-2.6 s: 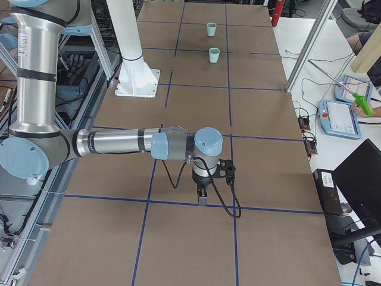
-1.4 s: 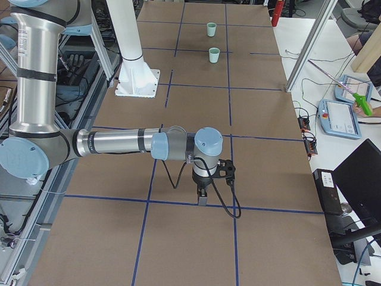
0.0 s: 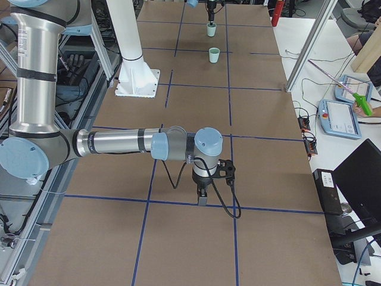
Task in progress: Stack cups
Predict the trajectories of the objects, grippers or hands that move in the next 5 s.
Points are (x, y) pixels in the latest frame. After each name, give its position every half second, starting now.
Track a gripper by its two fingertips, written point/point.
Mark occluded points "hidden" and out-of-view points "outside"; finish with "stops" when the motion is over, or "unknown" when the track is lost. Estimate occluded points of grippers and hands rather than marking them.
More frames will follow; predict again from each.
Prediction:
mint green cup: (211, 29) (213, 27) (214, 25) (216, 27) (218, 36) (218, 40) (217, 44) (216, 47) (215, 51) stops
robot's left gripper: (208, 24)/(210, 28) (208, 27)/(209, 29) (210, 26)/(210, 26) (214, 24)/(214, 24) (214, 36)/(214, 36) (215, 40)/(215, 41) (213, 42)/(214, 42) (212, 43)/(213, 43) (210, 42)/(214, 44) (211, 35)/(215, 38) (215, 16)/(215, 21)

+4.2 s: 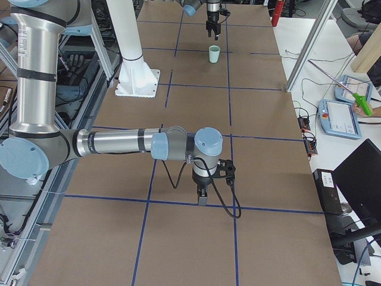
robot's left gripper: (209, 40)/(215, 43) (213, 27)/(215, 31) (216, 8)/(215, 13) outside stops

